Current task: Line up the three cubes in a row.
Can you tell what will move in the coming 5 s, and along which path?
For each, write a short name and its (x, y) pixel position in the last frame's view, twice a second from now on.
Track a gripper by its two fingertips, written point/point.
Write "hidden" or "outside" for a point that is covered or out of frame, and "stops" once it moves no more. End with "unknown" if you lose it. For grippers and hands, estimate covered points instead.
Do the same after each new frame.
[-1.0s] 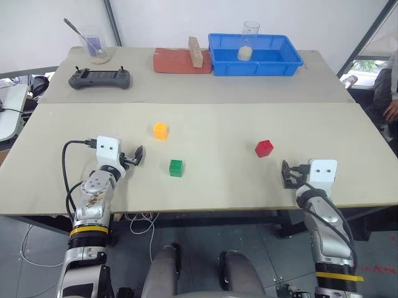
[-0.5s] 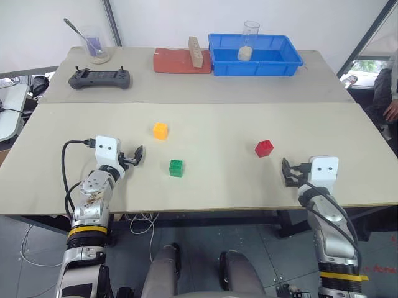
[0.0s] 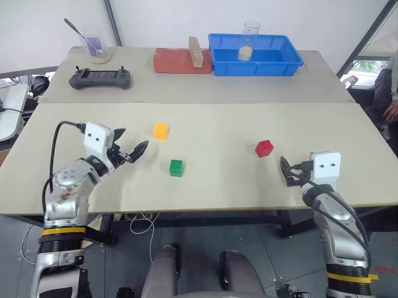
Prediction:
red cube: (264, 148) (262, 148) (264, 148) (261, 148) (222, 168) (227, 168) (231, 169) stops
green cube: (176, 168) (174, 169) (176, 168) (176, 168) (176, 168) (174, 169) (177, 168) (179, 167) (179, 164) (189, 159) (198, 164)
left gripper: (125, 129)/(148, 141) (196, 123)/(205, 151) (197, 126)/(205, 154) (196, 129)/(205, 157) (176, 156)/(187, 183) (167, 171)/(181, 198) (162, 169)/(182, 187) (165, 164)/(187, 175) (172, 162)/(185, 170) (184, 157)/(192, 165) (194, 159)/(199, 169)
right gripper: (281, 156)/(312, 154) (262, 150)/(290, 145) (251, 149)/(279, 146) (256, 150)/(269, 147) (221, 173)/(225, 160) (226, 173)/(229, 160) (227, 176)/(230, 155) (223, 182)/(227, 153) (225, 180)/(233, 152) (230, 177)/(240, 149) (236, 175)/(247, 147)

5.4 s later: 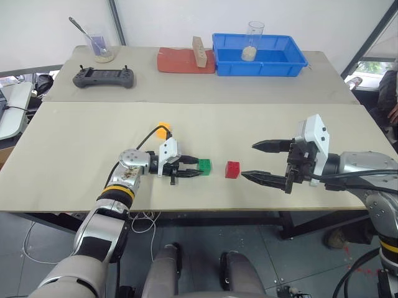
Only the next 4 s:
yellow cube: (164, 130) (164, 130) (165, 130) (162, 129) (167, 133) (173, 154) (173, 167) stops
left gripper: (202, 161)/(204, 172) (180, 142)/(193, 159) (156, 133)/(177, 142) (151, 130)/(167, 132) (162, 132)/(173, 137) (170, 149)/(177, 159) (172, 161)/(177, 173) (172, 159)/(176, 178) (156, 148)/(162, 170)
right gripper: (241, 173)/(252, 146) (232, 167)/(245, 139) (225, 164)/(237, 137) (224, 165)/(236, 138) (227, 166)/(239, 140) (231, 167)/(242, 141) (233, 169)/(243, 141) (233, 170)/(243, 143) (236, 167)/(246, 140)

